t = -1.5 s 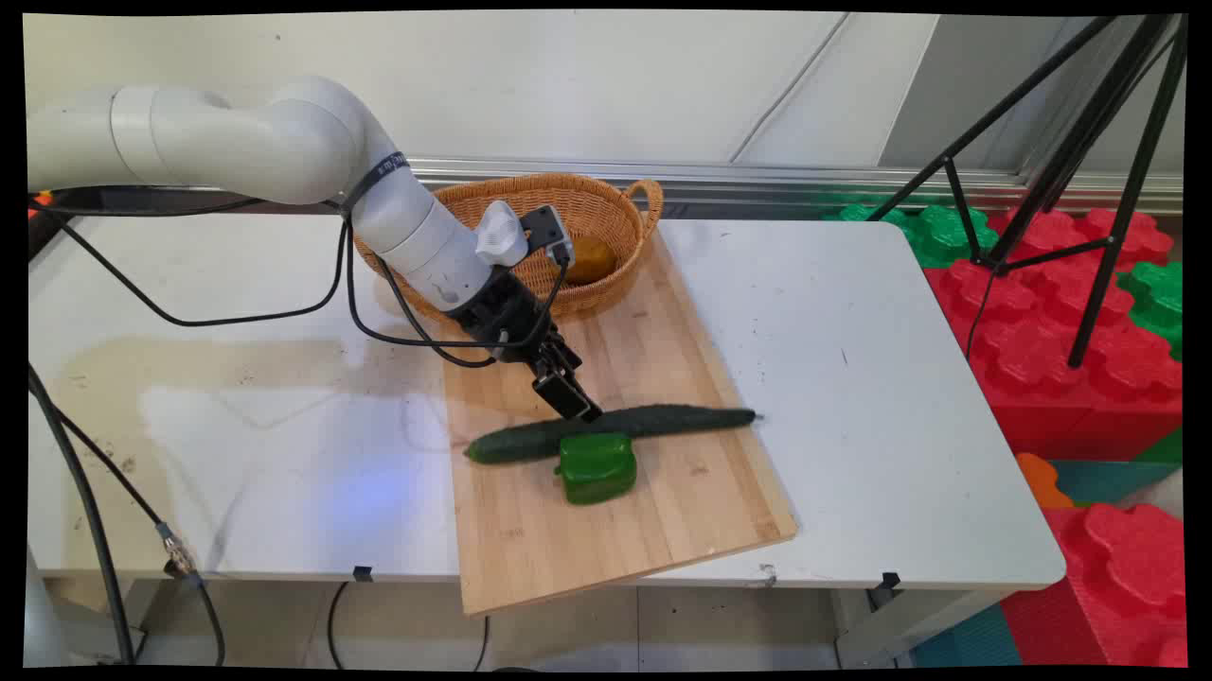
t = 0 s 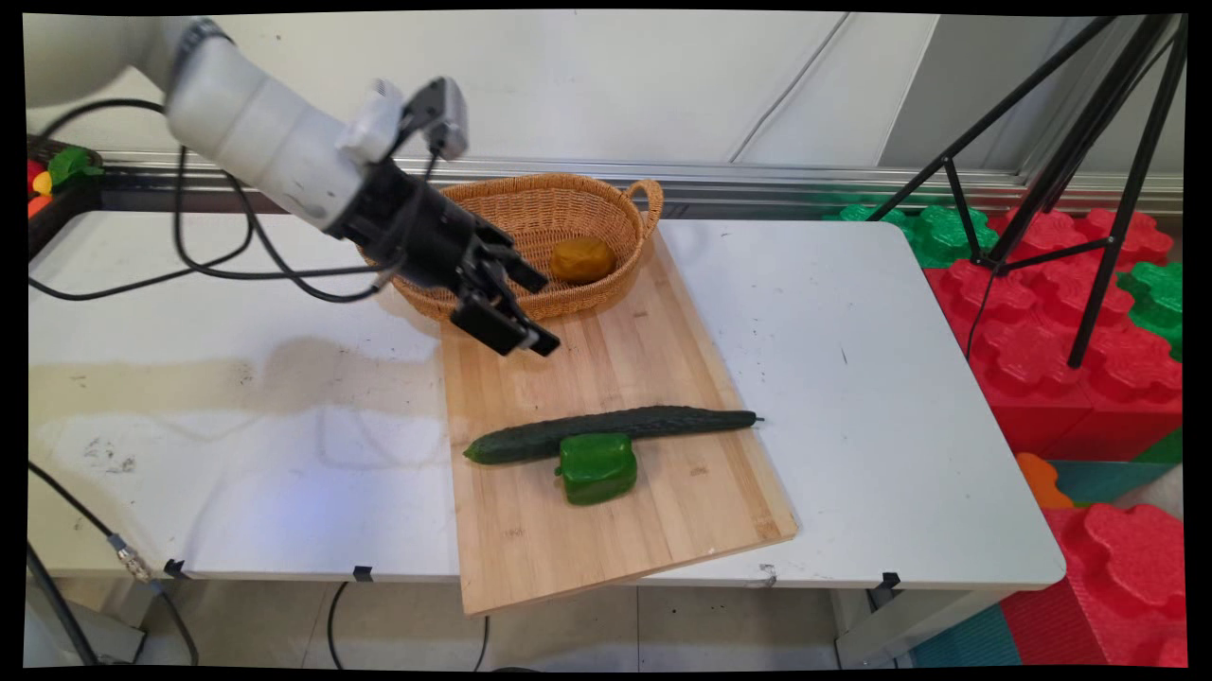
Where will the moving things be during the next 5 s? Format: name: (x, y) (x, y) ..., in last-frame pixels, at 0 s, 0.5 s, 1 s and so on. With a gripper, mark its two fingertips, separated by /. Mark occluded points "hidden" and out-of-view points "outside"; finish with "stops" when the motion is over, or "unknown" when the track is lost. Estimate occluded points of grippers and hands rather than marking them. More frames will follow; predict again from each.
robot gripper: (551, 348)/(542, 286) (535, 313)/(525, 251) (519, 277)/(508, 216) (503, 249)/(489, 194) (508, 239)/(493, 188) (523, 237)/(508, 190) (541, 244)/(527, 199) (562, 257)/(549, 213) (580, 270)/(569, 227) (584, 282)/(574, 237) (589, 279)/(577, 239)

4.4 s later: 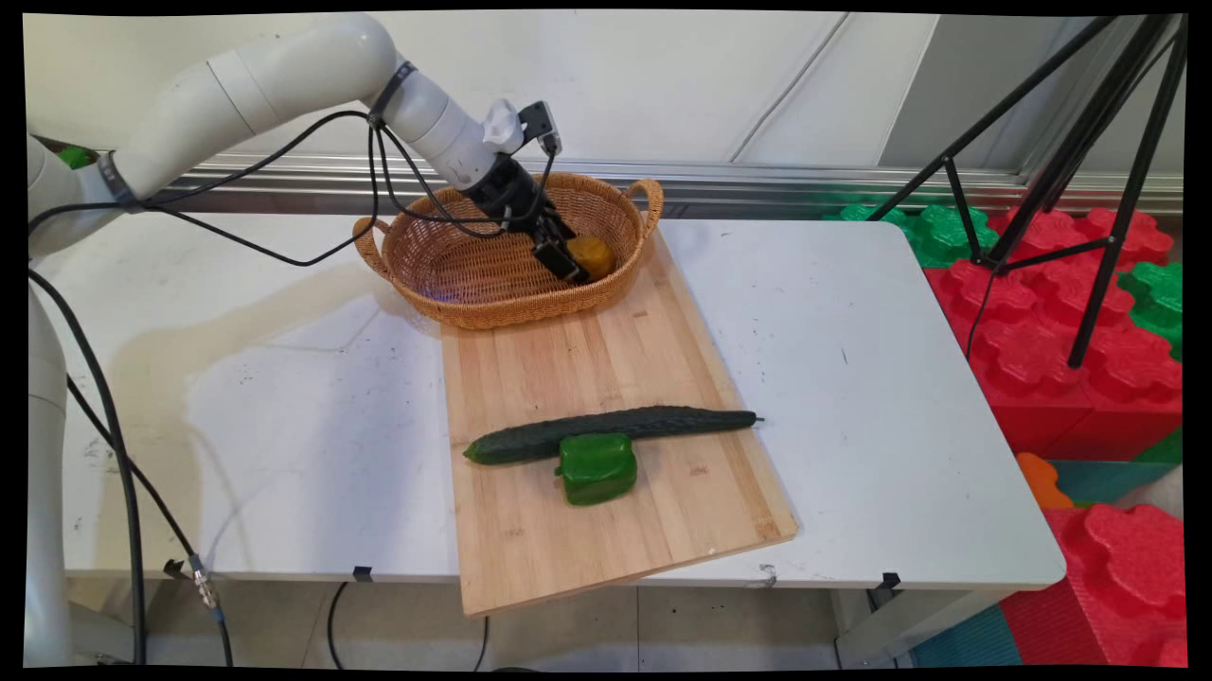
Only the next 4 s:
brown potato: (583, 261) (585, 259) (583, 250) (579, 241) (572, 231) (565, 221) (550, 243) (537, 303) (541, 345)
robot gripper: (583, 282)/(574, 236) (589, 280)/(577, 240) (587, 270)/(575, 231) (582, 261)/(571, 222) (573, 253)/(562, 214) (564, 246)/(553, 206) (546, 270)/(536, 226) (532, 330)/(522, 284) (535, 369)/(524, 324)

